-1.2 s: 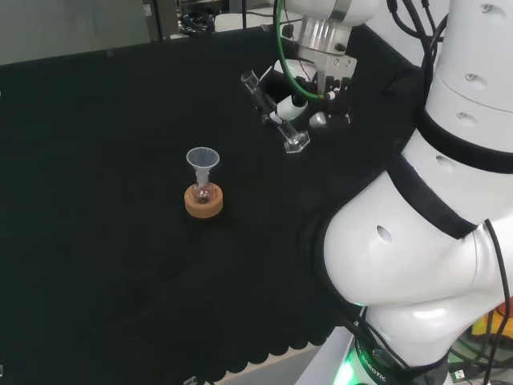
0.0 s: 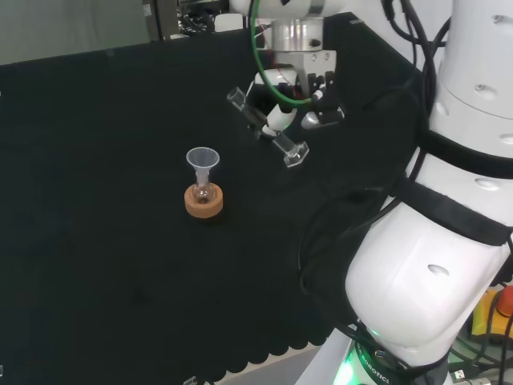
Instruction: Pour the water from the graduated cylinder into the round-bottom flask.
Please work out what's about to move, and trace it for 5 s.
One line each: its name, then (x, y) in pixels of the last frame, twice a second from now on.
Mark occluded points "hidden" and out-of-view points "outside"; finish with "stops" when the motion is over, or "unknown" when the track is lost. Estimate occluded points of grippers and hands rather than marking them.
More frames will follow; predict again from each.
clear glass graduated cylinder: (266, 126) (271, 144) (275, 163) (275, 162) (273, 161) (266, 162) (263, 162) (262, 161) stops
robot's hand: (265, 133) (269, 153) (275, 170) (275, 169) (274, 168) (266, 170) (265, 167) (265, 165) stops

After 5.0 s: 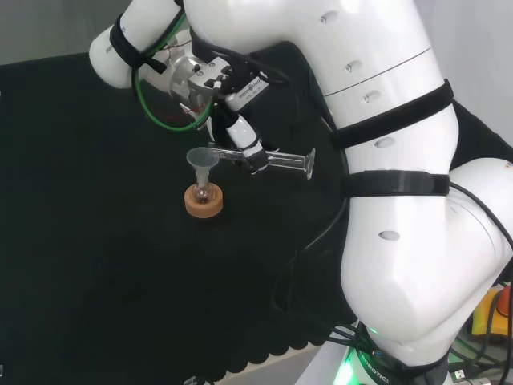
clear glass graduated cylinder: (261, 157) (260, 156) (260, 154) (260, 153) (262, 152) (262, 151) (261, 151) (258, 151) (254, 151) (256, 146) (258, 142)
robot's hand: (264, 161) (264, 159) (264, 157) (265, 155) (266, 155) (267, 154) (266, 154) (264, 154) (257, 155) (258, 154) (261, 148)

